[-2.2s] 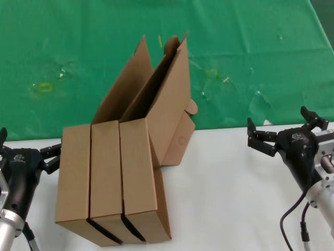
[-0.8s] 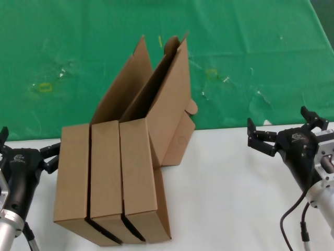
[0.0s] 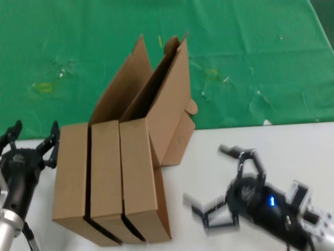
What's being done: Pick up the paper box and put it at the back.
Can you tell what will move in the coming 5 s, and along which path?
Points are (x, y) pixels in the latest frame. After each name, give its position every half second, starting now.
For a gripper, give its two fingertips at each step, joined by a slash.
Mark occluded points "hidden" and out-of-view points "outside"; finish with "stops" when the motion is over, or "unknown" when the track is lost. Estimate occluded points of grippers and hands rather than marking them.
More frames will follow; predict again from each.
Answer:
brown cardboard box with open lid: (156, 144) (156, 144) (156, 144) (156, 144) (156, 144) (156, 144) (155, 143) (163, 140) (216, 109) (280, 59) (286, 41)
robot's left gripper: (16, 126)/(52, 125) (26, 123)/(43, 123) (32, 123)/(38, 123) stops
robot's right gripper: (186, 192)/(222, 146) outside/(187, 204) outside/(159, 194) outside/(159, 189) (152, 249)/(156, 198) (149, 239)/(152, 208) (146, 228)/(147, 219) (148, 228)/(149, 223) (203, 197)/(203, 192) (290, 114)/(290, 110) (295, 98)/(295, 95)

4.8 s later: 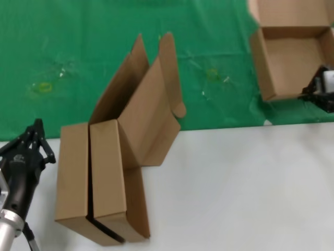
brown cardboard box with open lid: (295, 41) (273, 41) (272, 43) (268, 55) (267, 60) stops
robot's left gripper: (33, 123)/(37, 122) (33, 123)/(37, 122) (33, 123)/(37, 122) (33, 123)/(37, 122) (33, 123)/(37, 122) (29, 123)/(41, 123) (20, 125)/(48, 124) (9, 128)/(57, 127) (3, 131)/(61, 130) stops
robot's right gripper: (301, 99)/(300, 96) (281, 97)/(281, 94) (279, 92)/(278, 89) (279, 94)/(278, 87) (281, 99)/(278, 81) (283, 106)/(279, 72) (285, 109)/(279, 67) (254, 118)/(252, 74) (209, 127)/(219, 85) (191, 129)/(214, 90) (199, 125)/(236, 95)

